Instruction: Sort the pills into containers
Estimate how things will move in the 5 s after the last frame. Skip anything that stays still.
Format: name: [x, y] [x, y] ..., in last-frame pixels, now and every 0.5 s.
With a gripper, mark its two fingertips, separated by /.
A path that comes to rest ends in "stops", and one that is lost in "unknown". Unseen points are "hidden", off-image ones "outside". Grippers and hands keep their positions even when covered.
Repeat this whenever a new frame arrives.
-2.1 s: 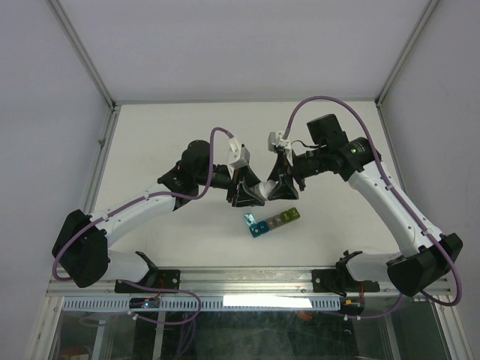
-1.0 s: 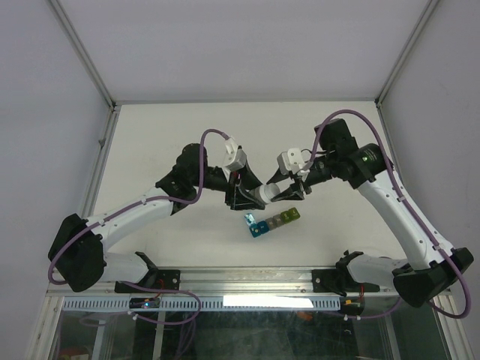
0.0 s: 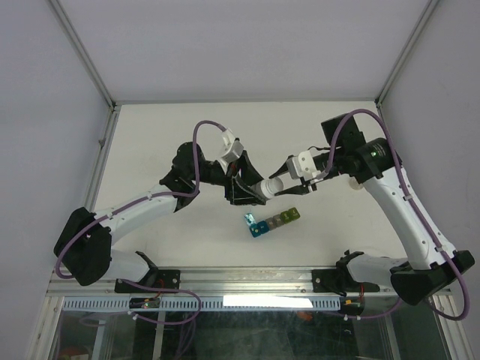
white bottle cap: [275, 185] [280, 180] [277, 186] [274, 192] [271, 195] [269, 188] [265, 177] [264, 172] [267, 181] [268, 186] [268, 190]
robot's left gripper: [270, 189]/[267, 202] [268, 195]/[264, 207] [268, 196]/[263, 209] [268, 196]/[263, 209] [267, 198]/[262, 210] [268, 193]/[265, 205] [266, 181]/[270, 192] [264, 174]/[269, 186] [268, 187]/[270, 200] [270, 195]/[269, 208] [270, 196]/[269, 210]
robot's right gripper: [275, 192]/[271, 178] [277, 187]/[273, 173] [277, 196]/[272, 183] [271, 201]/[266, 188] [269, 203]/[264, 190] [266, 196]/[263, 184] [259, 181]/[262, 172] [260, 178]/[268, 162] [280, 187]/[282, 156] [274, 204]/[267, 177] [271, 201]/[266, 183]

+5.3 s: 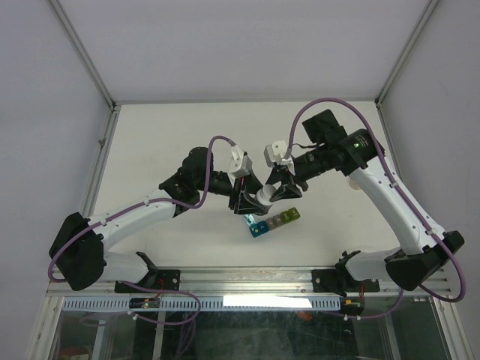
robot's left gripper: [270, 197]/[268, 211] [270, 202]/[267, 215] [270, 208]/[266, 220] [266, 200]/[266, 212] [262, 188]/[266, 200] [265, 196]/[265, 210] [268, 204]/[265, 217] [269, 205]/[265, 218] [263, 193]/[268, 205] [264, 188]/[270, 201] [272, 205]/[270, 219]
robot's right gripper: [270, 198]/[266, 187] [270, 203]/[265, 191] [270, 209]/[265, 197] [266, 203]/[265, 192] [260, 203]/[266, 185] [288, 199]/[284, 164] [273, 214]/[260, 190] [267, 207]/[262, 195] [263, 195]/[264, 186] [280, 193]/[284, 164] [278, 213]/[265, 184]

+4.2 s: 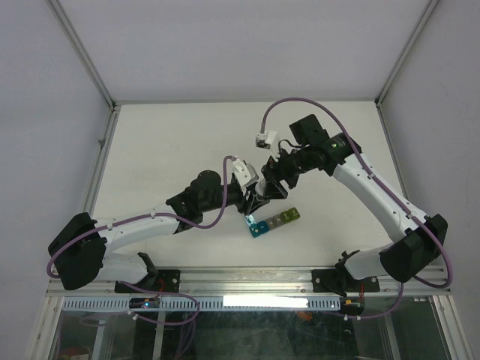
white pill bottle: [257, 195] [259, 201] [261, 207] [262, 210] [260, 203] [254, 202] [260, 209] [261, 211] [260, 211] [258, 203] [255, 196]
white bottle cap: [263, 184] [266, 192] [270, 200] [271, 203] [267, 194] [262, 193] [267, 204] [269, 206] [267, 204] [262, 193] [260, 186]
robot's left gripper: [262, 187]/[269, 199] [267, 198]/[268, 212] [273, 208]/[270, 222] [273, 208]/[270, 221] [263, 200]/[268, 213] [262, 193]/[267, 206] [271, 207]/[268, 220] [271, 210]/[268, 223] [271, 210]/[268, 223] [260, 193]/[267, 205] [259, 187]/[266, 198]
robot's right gripper: [265, 197]/[271, 181] [289, 208]/[282, 173] [276, 214]/[264, 189] [273, 211]/[267, 199] [265, 203]/[266, 195] [278, 192]/[281, 165] [279, 216]/[266, 185] [273, 217]/[262, 197] [270, 214]/[264, 202] [262, 196]/[263, 186] [266, 197]/[270, 176]

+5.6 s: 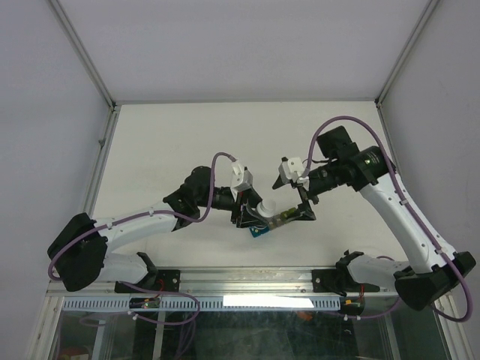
white pill bottle: [259, 212] [262, 216] [260, 212] [261, 200] [260, 212] [261, 216] [263, 213] [264, 208] [266, 202] [298, 178] [336, 148]
white bottle cap: [268, 206] [269, 210] [267, 204] [267, 188] [268, 204] [269, 211] [270, 206] [270, 198] [271, 190] [302, 168] [339, 142]
robot's left gripper: [269, 209]/[269, 222] [271, 215]/[269, 227] [269, 206]/[271, 220] [264, 190]/[272, 201] [266, 208]/[266, 221] [271, 214]/[268, 228] [271, 213]/[269, 227] [264, 193]/[272, 205] [262, 179]/[280, 201] [240, 178]/[256, 198] [223, 186]/[243, 197]
robot's right gripper: [283, 220]/[273, 189] [272, 222]/[264, 206] [267, 210]/[264, 199] [267, 199]/[273, 180] [282, 217]/[271, 184] [272, 224]/[262, 204] [269, 218]/[264, 207] [266, 199]/[267, 190] [268, 192]/[272, 184] [285, 176]/[290, 169] [344, 141]/[352, 139]

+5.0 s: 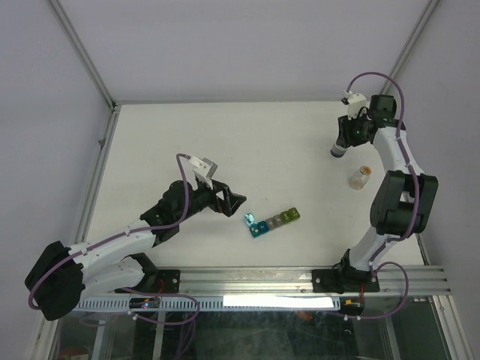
white pill bottle: [339, 148] [283, 146] [231, 148] [213, 155] [206, 155] stops
white bottle cap: [342, 142] [284, 140] hidden [204, 153] [197, 155] stops
robot's left gripper: [226, 185]/[245, 197] [214, 187]/[234, 196] [197, 184]/[218, 190] [200, 190]/[220, 196] [218, 195]/[233, 201] [232, 208]/[237, 209] [238, 209]/[242, 210] [246, 211]/[248, 211] [252, 212]/[254, 212] [242, 201]/[247, 202] [242, 214]/[243, 214]
robot's right gripper: [339, 142]/[348, 139] [314, 143]/[321, 139] [221, 142]/[225, 135] [215, 152]/[224, 138] [261, 174]/[264, 152] [290, 223]/[280, 200] [281, 228]/[271, 209] [279, 229]/[273, 216] [277, 227]/[273, 217] stops

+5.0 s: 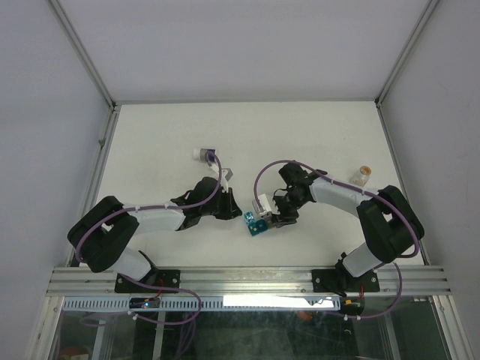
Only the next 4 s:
robot's left gripper: [241, 213]/[241, 213] [254, 220]/[254, 220] [255, 225]/[255, 225] [258, 227]/[258, 227] [255, 220]/[256, 220] [255, 230]/[256, 230] [235, 199]/[253, 205] [217, 147]/[238, 162] [200, 121]/[219, 143]
robot's right gripper: [276, 226]/[272, 216] [276, 226]/[272, 216] [276, 226]/[272, 216] [276, 226]/[272, 216] [276, 226]/[272, 216] [276, 226]/[272, 216] [277, 226]/[270, 203] [290, 175]/[300, 142] [319, 124]/[353, 101]

